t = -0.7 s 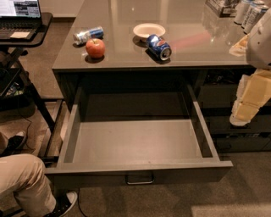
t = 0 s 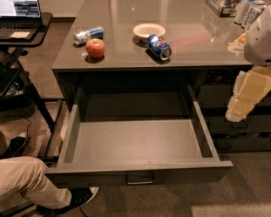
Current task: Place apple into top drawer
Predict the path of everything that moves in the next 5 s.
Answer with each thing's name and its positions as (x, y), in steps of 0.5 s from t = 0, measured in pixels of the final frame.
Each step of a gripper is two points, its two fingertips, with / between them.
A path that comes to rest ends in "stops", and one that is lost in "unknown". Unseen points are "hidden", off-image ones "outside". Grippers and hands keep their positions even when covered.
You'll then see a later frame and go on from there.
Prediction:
robot gripper with yellow fingers: (232, 118)/(230, 49) (204, 82)/(225, 30) (176, 47)/(221, 12) (166, 48)/(211, 15) (136, 52)/(185, 24) (121, 47)/(168, 22) (105, 41)/(152, 21) (94, 40)/(139, 23) (91, 47)/(133, 31) (84, 57)/(122, 40) (84, 57)/(113, 42)

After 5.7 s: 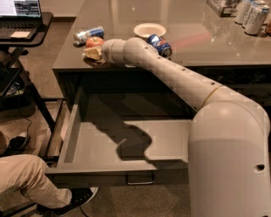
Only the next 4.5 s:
red apple: (95, 47) (97, 45) (104, 46) (116, 53) (131, 76) (139, 103) (143, 118) (144, 128) (140, 133) (134, 136)
robot gripper with yellow fingers: (85, 53)/(99, 42) (87, 52)/(99, 41) (94, 53)/(105, 42) (105, 61)/(114, 48) (120, 84)/(128, 71) (129, 109)/(136, 98) (133, 123)/(140, 113) (135, 132)/(142, 123) (133, 134)/(149, 124) (130, 132)/(159, 120)

